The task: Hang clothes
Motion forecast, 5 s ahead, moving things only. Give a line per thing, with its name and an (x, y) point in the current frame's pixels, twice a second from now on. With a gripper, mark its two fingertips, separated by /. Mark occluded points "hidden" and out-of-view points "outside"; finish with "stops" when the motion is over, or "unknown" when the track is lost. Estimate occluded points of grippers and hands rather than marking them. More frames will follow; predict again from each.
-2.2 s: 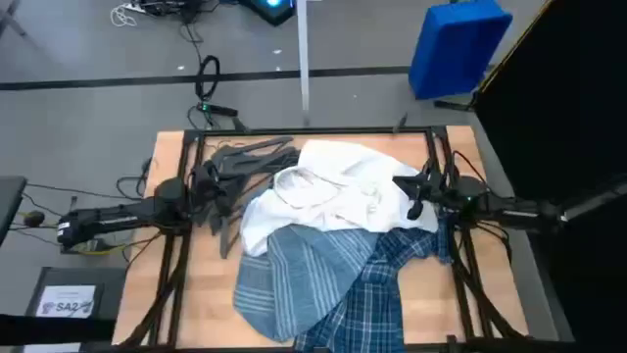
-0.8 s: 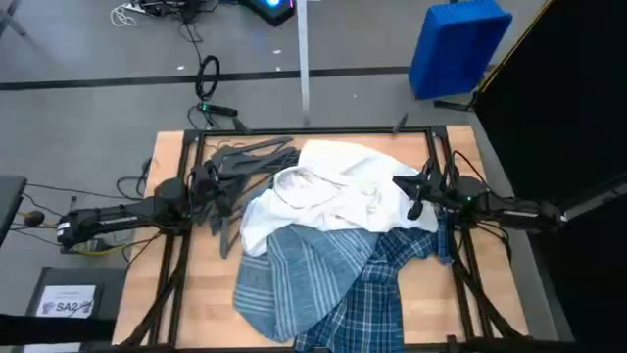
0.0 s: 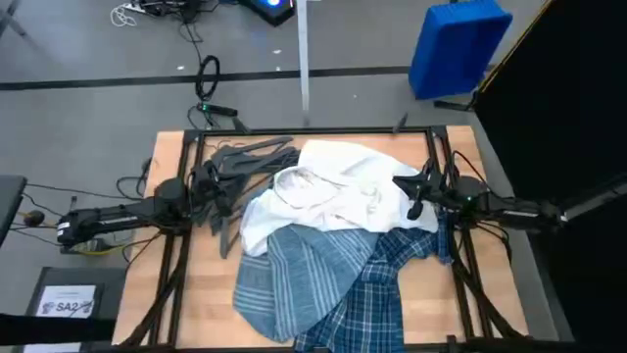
right gripper: (393, 177)/(393, 180) (393, 177)/(393, 180) (393, 177)/(393, 180) (393, 177)/(393, 180) (393, 177)/(393, 180) (389, 176)/(389, 179) (385, 174)/(385, 177) (354, 169)/(354, 172) (305, 162)/(305, 165) (292, 165)/(292, 172) (292, 164)/(292, 173)

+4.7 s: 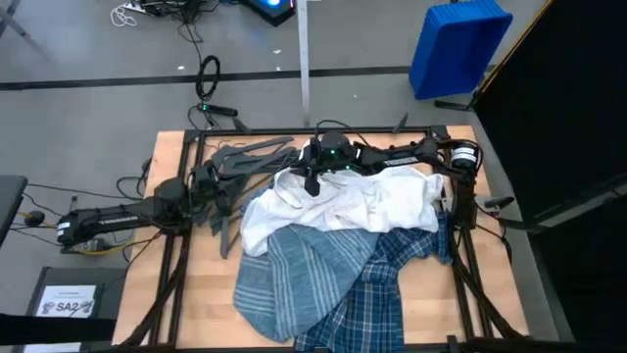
right gripper: (290, 164)/(290, 173) (293, 165)/(293, 173) (306, 179)/(306, 185) (319, 193)/(319, 197) (319, 192)/(319, 196) (304, 177)/(304, 181) (284, 158)/(284, 162) (279, 160)/(279, 164) (270, 165)/(270, 172) (269, 176)/(269, 182) (280, 195)/(280, 199)

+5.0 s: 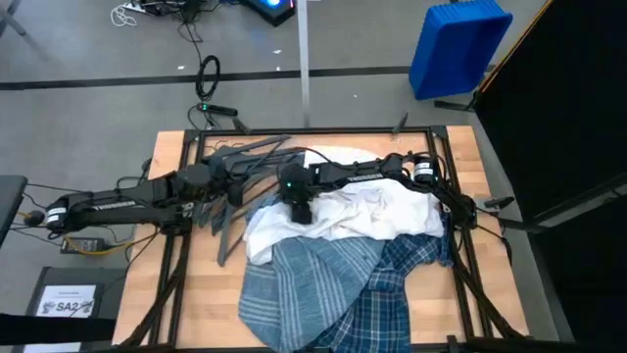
white shirt: (344, 203) (359, 208) stops
blue striped shirt: (308, 282) (322, 288) stops
navy plaid shirt: (376, 290) (391, 294) stops
gray hanger: (250, 213) (260, 220) (260, 220) (259, 219) (245, 199) (243, 198) (243, 202) stops
right gripper: (280, 195)/(280, 199) (294, 199)/(294, 203) (281, 187)/(281, 191) (281, 184)/(281, 188) (284, 183)/(284, 187) (283, 185)/(283, 189) (282, 187)/(282, 191) (278, 185)/(278, 189) stops

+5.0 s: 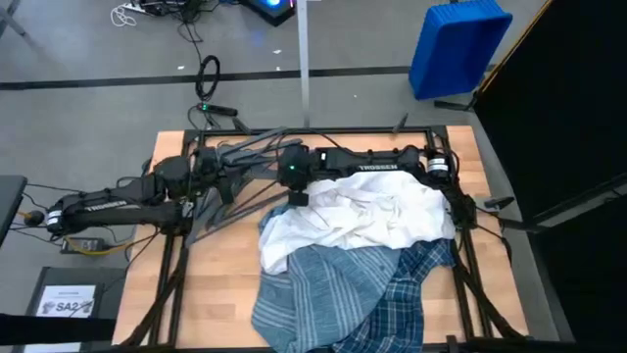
left gripper: (248, 165)/(250, 172) (244, 168)/(249, 178) (239, 172)/(248, 182) (234, 175)/(242, 183) (224, 177)/(229, 184) (224, 178)/(231, 185) stops

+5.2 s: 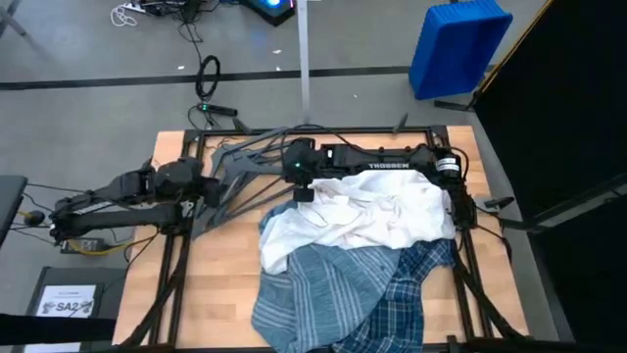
gray hanger: (243, 173) (243, 173) (243, 173) (243, 173) (244, 174) (245, 174) (246, 173) (247, 173) (250, 172) (256, 169) (263, 166)
gray hanger: (241, 197) (241, 199) (241, 199) (241, 199) (242, 198) (242, 196) (244, 195) (245, 194) (247, 193) (251, 192) (254, 190)
left gripper: (220, 180)/(228, 188) (233, 186)/(241, 194) (233, 186)/(241, 194) (237, 189)/(239, 193) (239, 190)/(240, 193) (240, 187)/(241, 190) (240, 185)/(241, 188) (240, 184)/(241, 187) (242, 182)/(243, 185) (245, 177)/(246, 180) (251, 173)/(252, 176)
right gripper: (286, 176)/(286, 179) (286, 177)/(286, 181) (286, 177)/(286, 181) (286, 177)/(286, 181) (287, 174)/(287, 179) (291, 167)/(291, 173) (296, 162)/(296, 168) (296, 166)/(296, 171) (307, 159)/(307, 163) (332, 146)/(332, 149) (353, 147)/(353, 150)

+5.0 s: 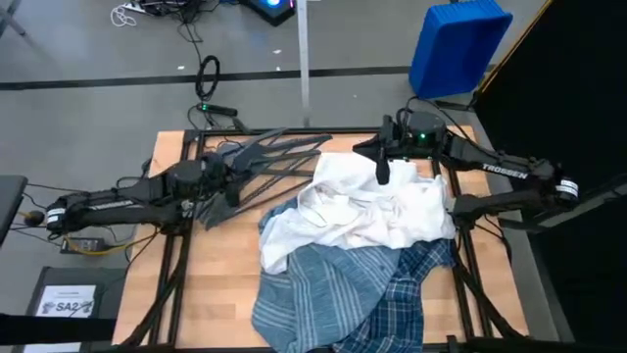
gray hanger: (263, 166) (274, 174) (278, 178) (281, 177) (284, 179) (279, 195) (268, 195) (265, 192) stops
left gripper: (251, 173)/(252, 176) (265, 175)/(266, 177) (272, 179)/(273, 182) (274, 177)/(275, 180) (276, 177)/(277, 180) (277, 192)/(277, 195) (267, 193)/(268, 196) (262, 189)/(263, 192) (261, 190)/(262, 193) stops
right gripper: (353, 147)/(353, 150) (348, 147)/(348, 150) (340, 149)/(340, 153) (345, 147)/(345, 152) (353, 146)/(353, 153) (344, 159)/(344, 168) (344, 169)/(342, 179) (340, 178)/(339, 188) (340, 181)/(338, 189) stops

